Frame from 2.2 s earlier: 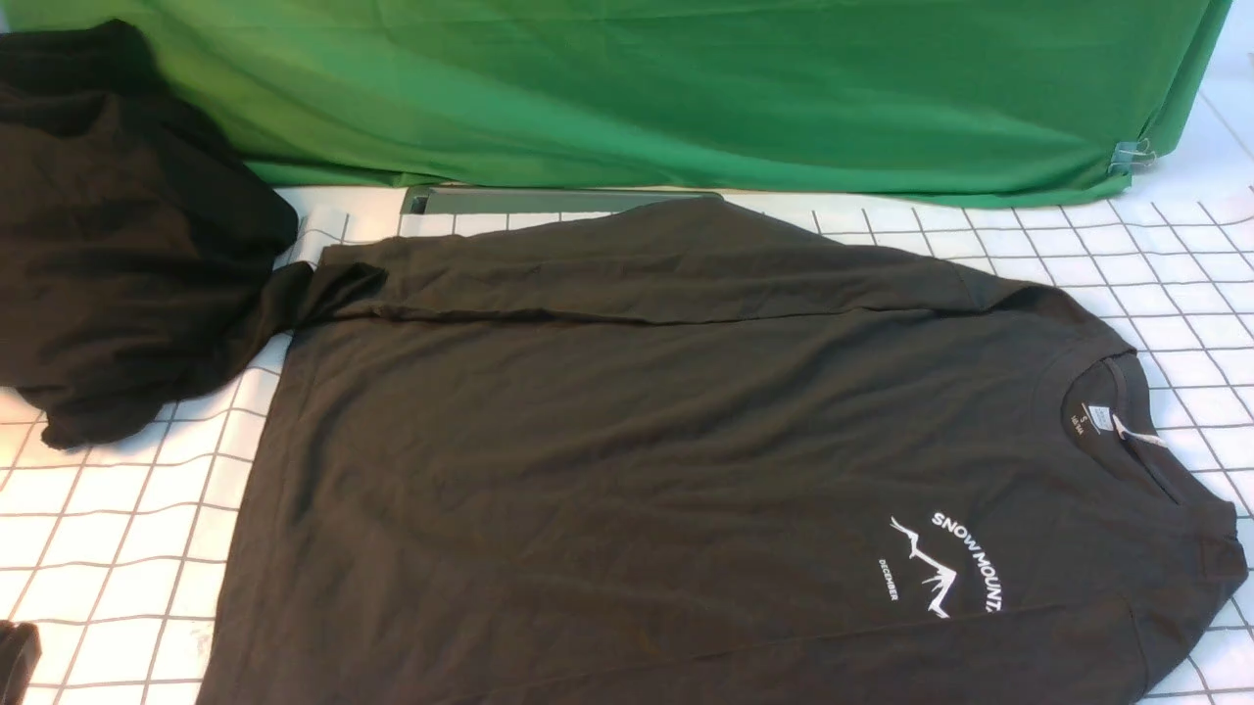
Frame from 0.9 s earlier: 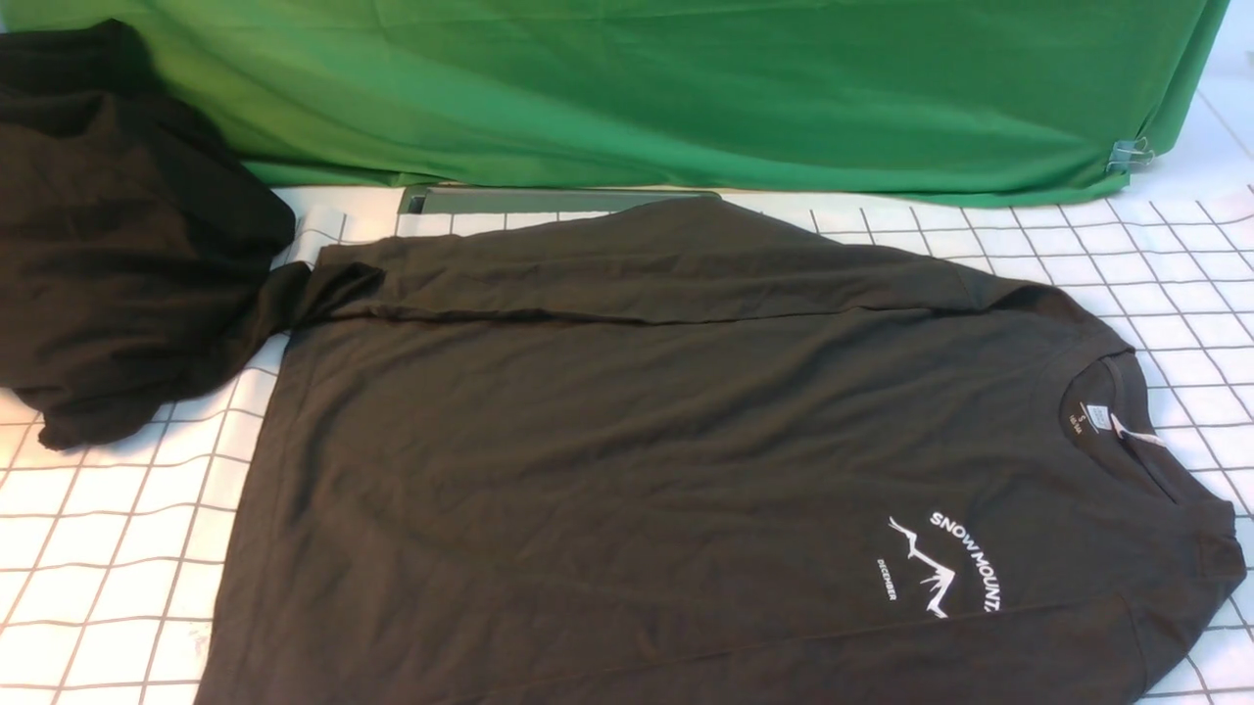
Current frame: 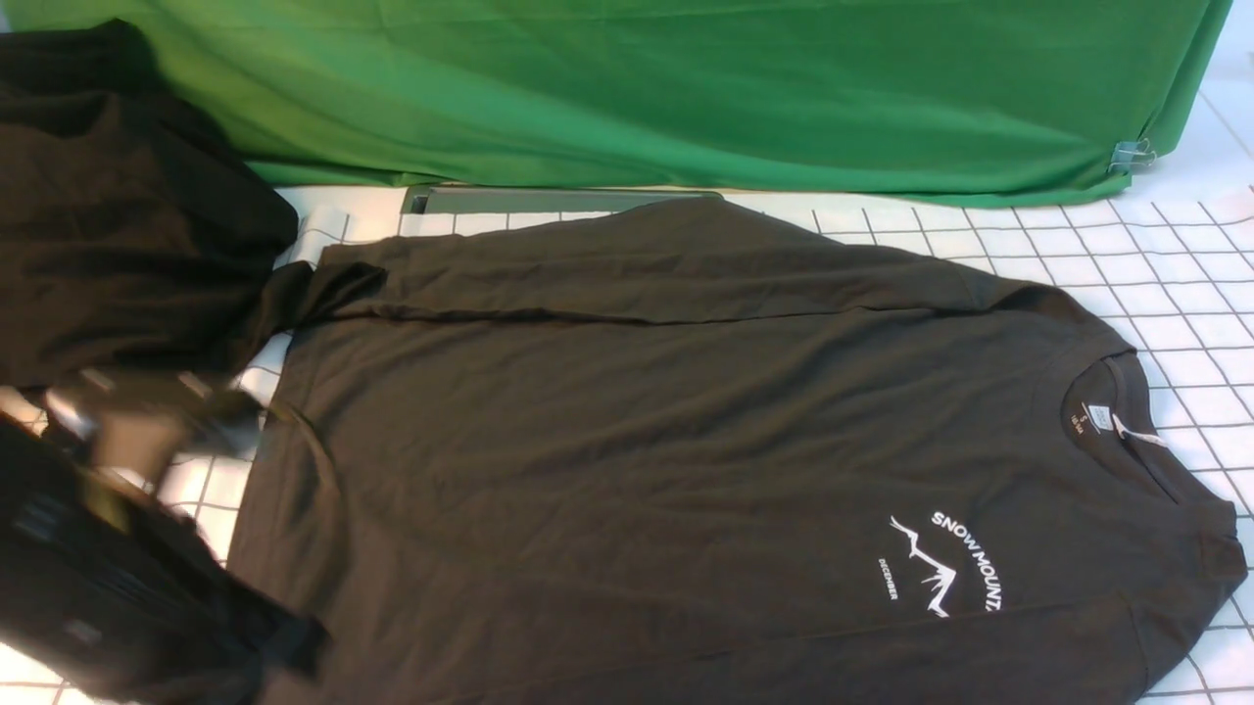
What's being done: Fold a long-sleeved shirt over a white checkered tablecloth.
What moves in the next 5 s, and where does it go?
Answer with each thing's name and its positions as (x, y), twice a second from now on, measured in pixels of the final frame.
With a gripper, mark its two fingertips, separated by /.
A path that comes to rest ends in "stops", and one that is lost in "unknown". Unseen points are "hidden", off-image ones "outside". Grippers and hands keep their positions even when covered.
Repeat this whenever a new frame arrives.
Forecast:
robot's left gripper: (237, 678)/(239, 679) outside outside outside (259, 326)/(262, 327) (283, 360)/(286, 360) (285, 361)/(288, 361) (292, 364)/(294, 363) (311, 389)/(314, 389) (311, 378)/(320, 378) (232, 356)/(304, 358)
robot's right gripper: outside outside (1246, 593)/(1248, 593) (1238, 592)/(1240, 592) (1183, 594)/(1184, 594) outside outside/(877, 679) (846, 701)/(848, 698) outside outside outside

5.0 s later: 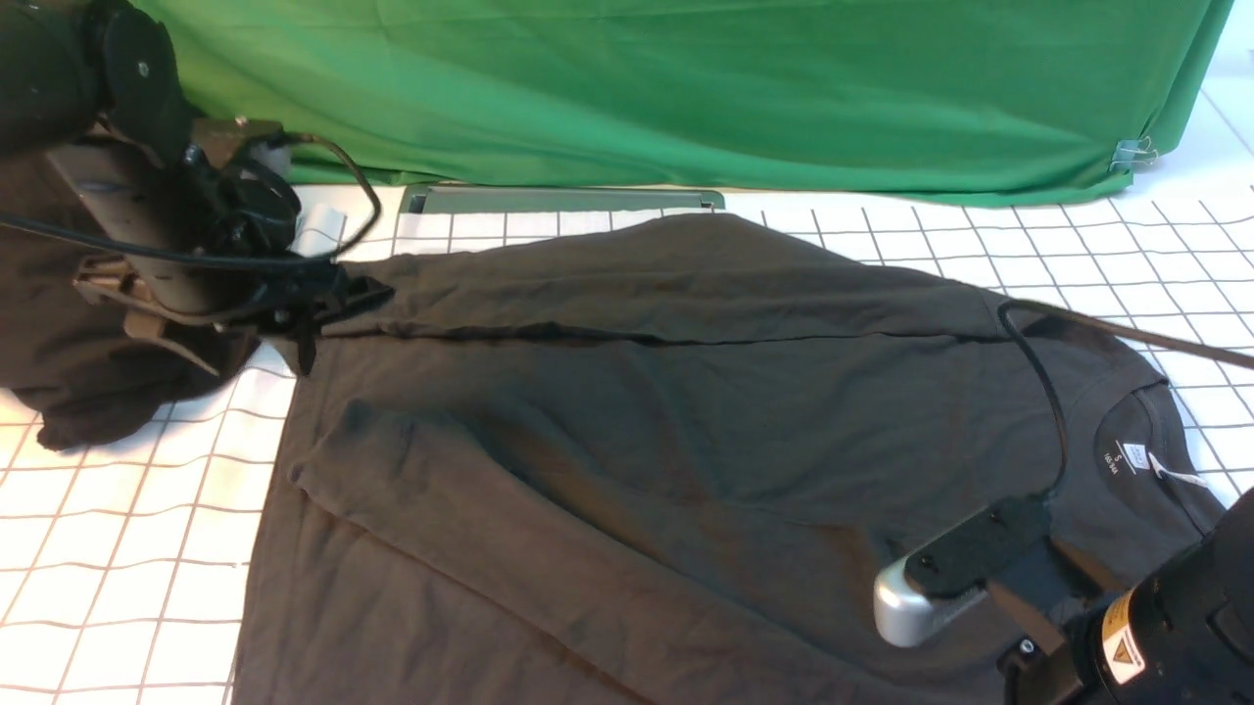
robot's left gripper: (232, 356)/(304, 358) (327, 342)/(378, 333) (335, 312)/(383, 300) (353, 303)/(358, 302) (395, 249)/(396, 249) (418, 306)/(418, 306) (340, 482)/(341, 482) (334, 545)/(345, 546) (243, 566)/(332, 580) outside outside
robot's right gripper: outside outside outside outside outside outside/(970, 675) (951, 627)/(999, 596) (1058, 511)/(1114, 494) (1057, 512)/(1113, 495) (1065, 527)/(1120, 507) (1058, 516)/(1113, 496)

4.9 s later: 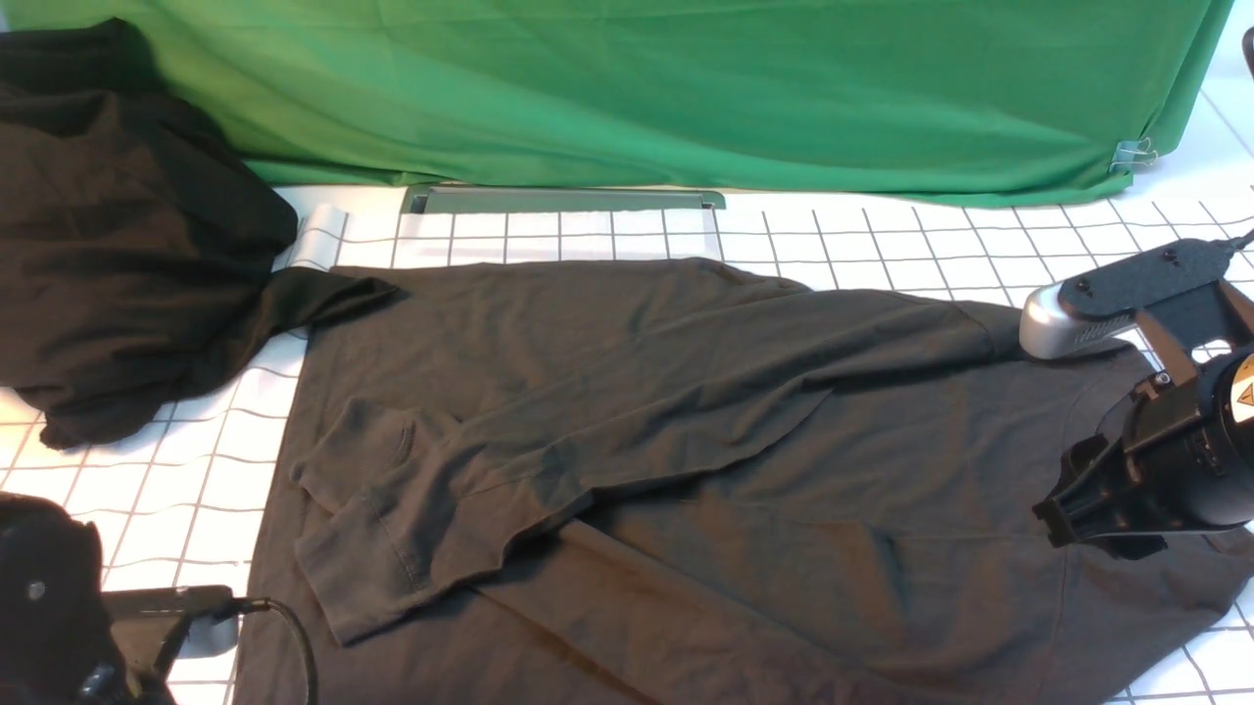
dark long-sleeved shirt: (701, 525) (697, 528) (685, 535) (679, 541) (684, 516) (678, 454) (682, 415) stops
robot's left gripper: outside outside outside outside outside (204, 325)/(208, 324) (289, 262)/(292, 261) (233, 249)/(280, 242) (359, 241)/(359, 241) (397, 479)/(397, 479) (393, 484)/(394, 484)
robot's right gripper: (1059, 516)/(1114, 495) (1034, 598)/(1078, 569) outside outside outside (921, 393)/(925, 390) (827, 272)/(831, 270) (809, 287)/(844, 265) (1093, 287)/(1099, 286) (1018, 389)/(1056, 382) (1039, 385)/(1039, 385)

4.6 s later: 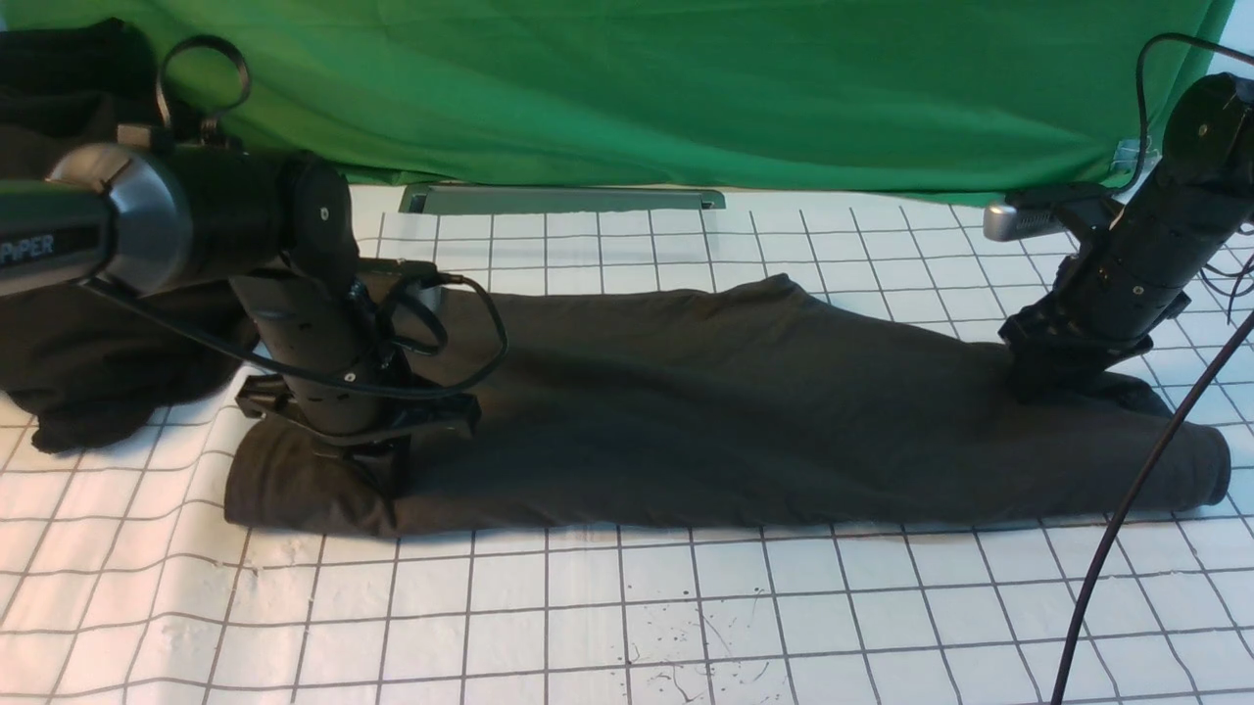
dark long-sleeved shirt: (686, 411) (685, 410) (684, 410) (684, 409) (684, 409) (696, 411) (696, 417) (696, 417) (714, 413) (763, 396) (654, 394)
robot's left gripper: (395, 486)/(395, 486) (393, 484)/(393, 484) (393, 484)/(394, 484) (377, 462)/(378, 462) (368, 443)/(368, 443) (381, 477)/(381, 477) (362, 477)/(362, 477) (343, 455)/(344, 455) (282, 409)/(283, 409) (241, 373)/(241, 373) (253, 371)/(253, 371)
robot's right gripper: (1016, 390)/(1053, 383) (1045, 363)/(1045, 363) (1052, 320)/(1054, 319) (1144, 328)/(1186, 319) (1155, 448)/(1231, 453) (1229, 471)/(1235, 471) (1238, 464)/outside (1149, 439)/(1236, 447) (1192, 449)/(1196, 449) (1224, 268)/(1228, 268) (756, 211)/(760, 211)

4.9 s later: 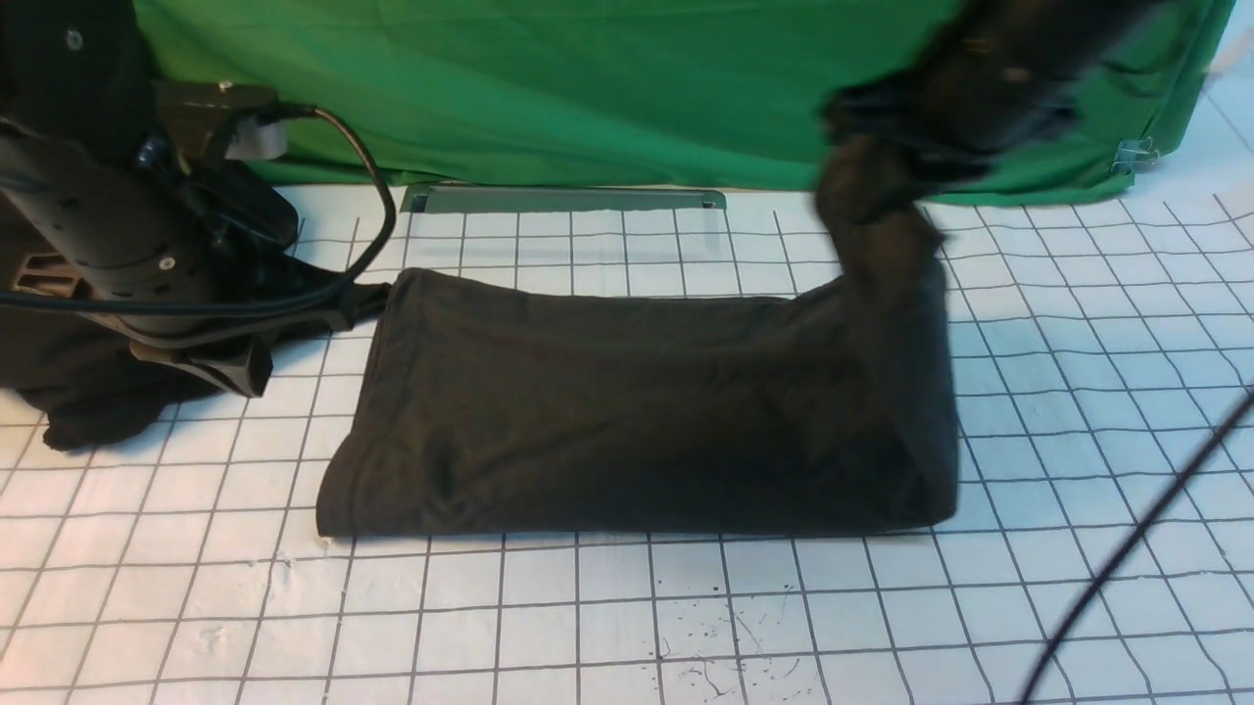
dark long-sleeved shirt: (666, 392) (606, 404) (570, 411) stops
robot's left gripper: (252, 372)/(253, 372) (200, 346)/(201, 346) (132, 331)/(132, 331) (303, 308)/(303, 308) (403, 432)/(403, 432) (321, 490)/(321, 490) (21, 192)/(21, 192) outside outside outside outside
robot's right gripper: (841, 208)/(844, 208) (482, 275)/(486, 275) (342, 385)/(385, 390) (588, 139)/(595, 138) (750, 419)/(751, 419) (814, 479)/(815, 479) outside outside outside outside outside

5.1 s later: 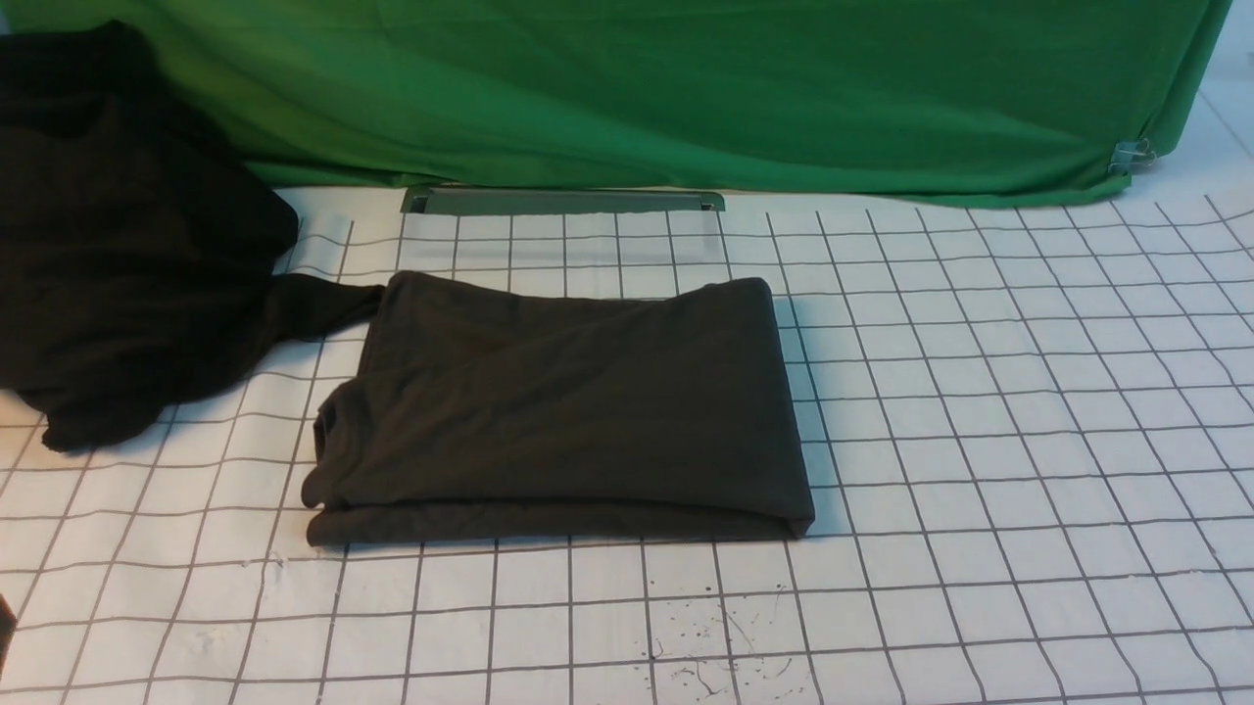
robot's left gripper: outside (3, 627)/(6, 627) stops

